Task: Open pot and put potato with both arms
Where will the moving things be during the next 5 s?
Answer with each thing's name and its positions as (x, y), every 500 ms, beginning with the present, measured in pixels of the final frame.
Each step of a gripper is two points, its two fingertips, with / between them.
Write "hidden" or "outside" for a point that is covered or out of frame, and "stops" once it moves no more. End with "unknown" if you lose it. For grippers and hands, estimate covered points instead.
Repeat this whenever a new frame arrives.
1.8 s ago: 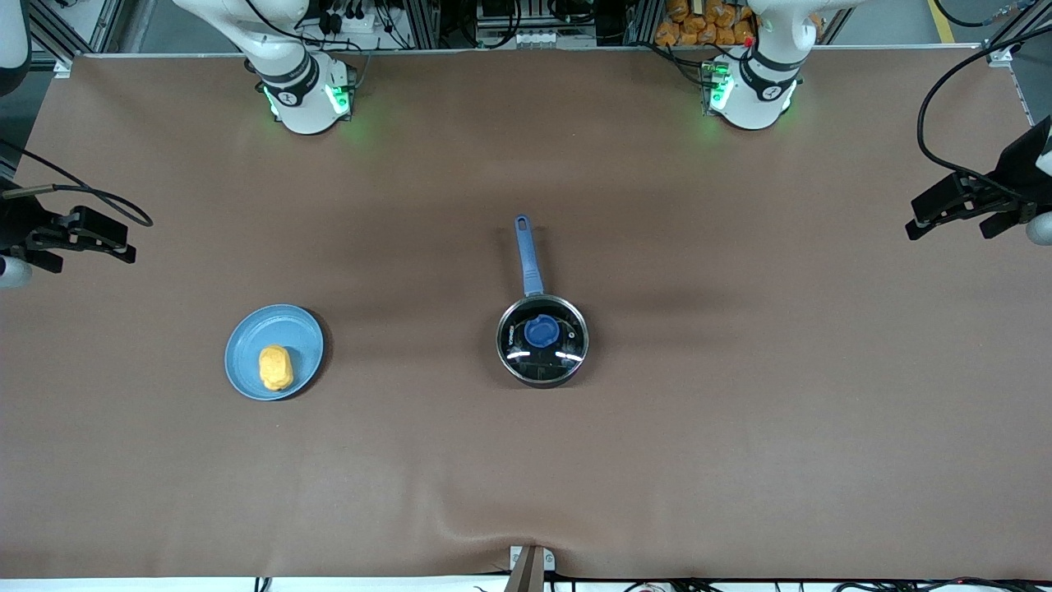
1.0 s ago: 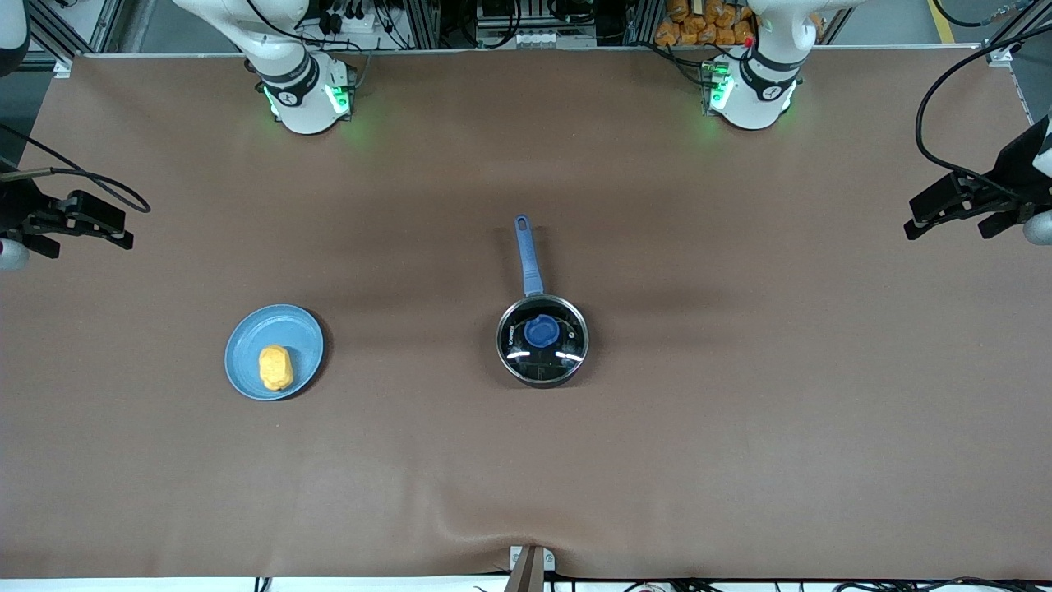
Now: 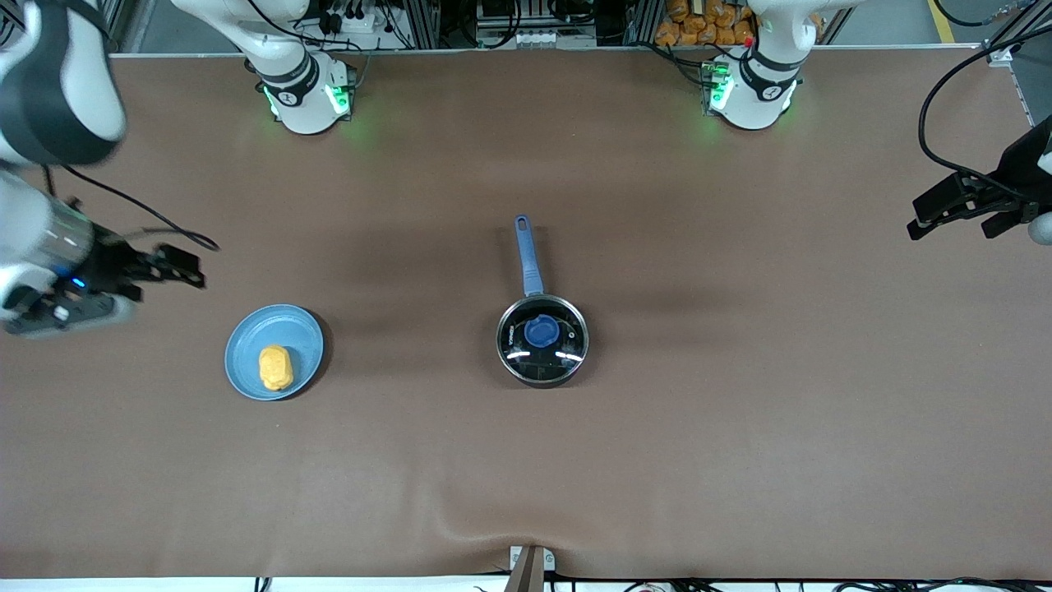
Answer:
yellow potato: (276, 367) (276, 367) (276, 367) (276, 367) (276, 367) (276, 367) (276, 362) (322, 345) (351, 335) (387, 325) (425, 318)
robot's left gripper: (913, 235)/(981, 232) (887, 239)/(954, 238) (785, 273)/(845, 269) (660, 285)/(714, 275) (570, 293)/(619, 278) (542, 303)/(589, 289) (526, 322)/(570, 308) (517, 331)/(561, 317) (525, 341)/(569, 325) (524, 341)/(567, 326) (528, 339)/(555, 330)
robot's right gripper: (143, 295)/(201, 283) (196, 334)/(246, 322) (223, 360)/(269, 348) (247, 373)/(289, 362) (262, 376)/(299, 367) (266, 379)/(292, 371) (265, 371)/(291, 363) (309, 356)/(337, 351) (340, 345)/(368, 342) (377, 333)/(405, 331) (415, 326)/(443, 324)

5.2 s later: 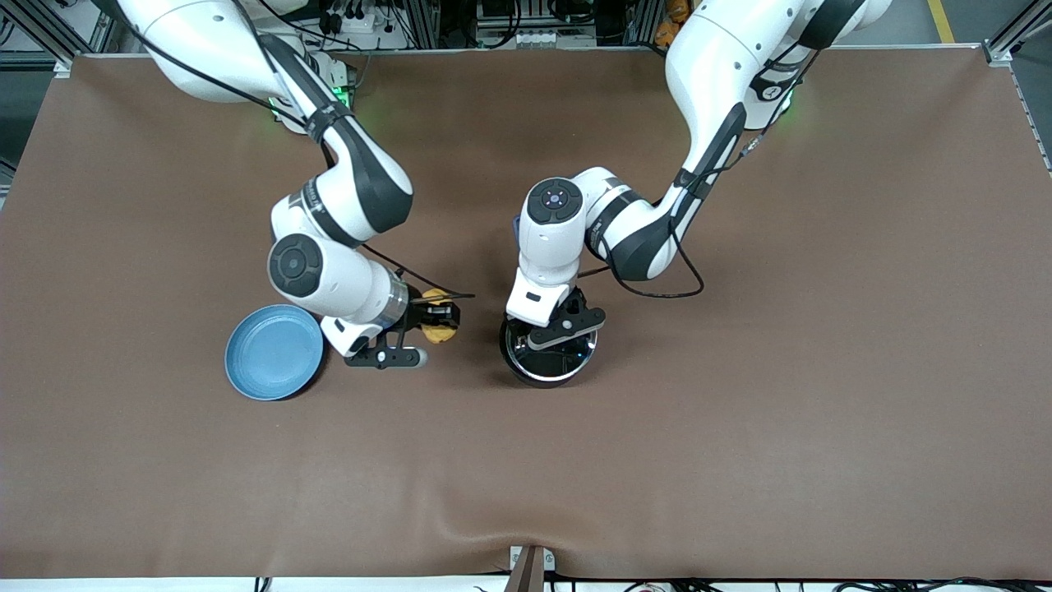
yellow potato: (437, 316) (450, 317) hidden (542, 336) (544, 344) hidden hidden (546, 352) stops
glass lid with blue knob: (549, 337) (607, 354) (695, 338) (764, 329) (786, 331) (766, 354) (753, 368) stops
robot's left gripper: (527, 340)/(555, 330) (579, 358)/(609, 343) (694, 338)/(724, 326) (750, 334)/(779, 325) (773, 336)/(801, 329) (754, 358)/(779, 352) (749, 363)/(779, 356) (748, 366)/(786, 358) (793, 340)/(841, 330) (858, 271)/(920, 258) (871, 257)/(935, 243)
robot's right gripper: (425, 324)/(454, 323) (441, 324)/(469, 324) (503, 316)/(533, 312) (526, 347)/(556, 342) (528, 354)/(556, 349) (535, 349)/(562, 344) (535, 352)/(562, 346) (522, 358)/(565, 350) (486, 353)/(535, 344) (384, 355)/(443, 351) (244, 336)/(309, 333)

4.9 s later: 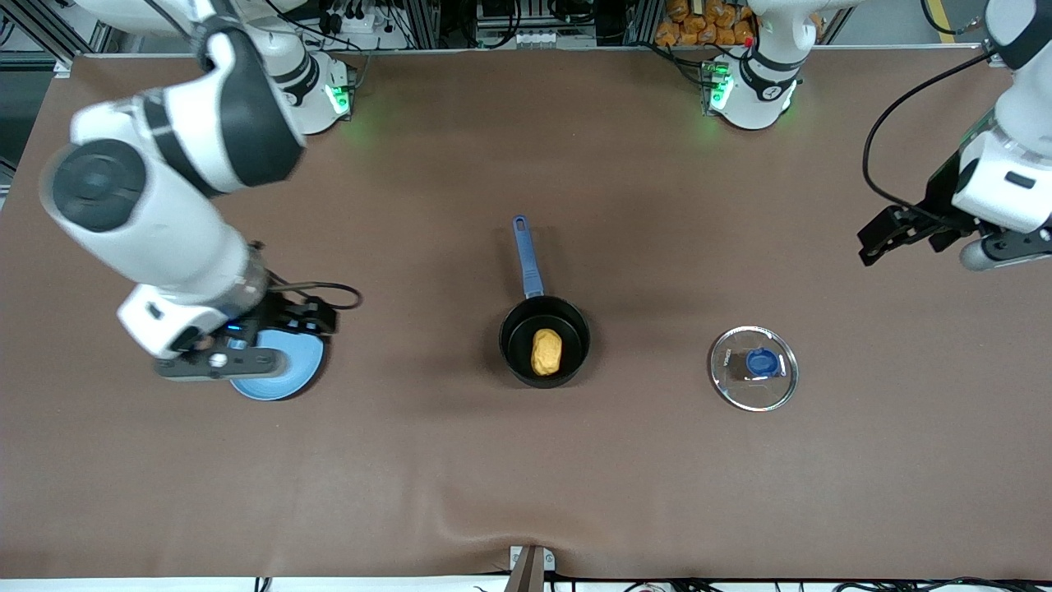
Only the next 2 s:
robot's left gripper: (866, 261)/(930, 247) (881, 250)/(945, 236) (884, 251)/(948, 236) (890, 252)/(954, 236) (909, 243)/(974, 235)
robot's right gripper: (260, 340)/(325, 337) (176, 313)/(243, 310) (97, 258)/(165, 255) (49, 219)/(121, 216) (40, 217)/(110, 211)

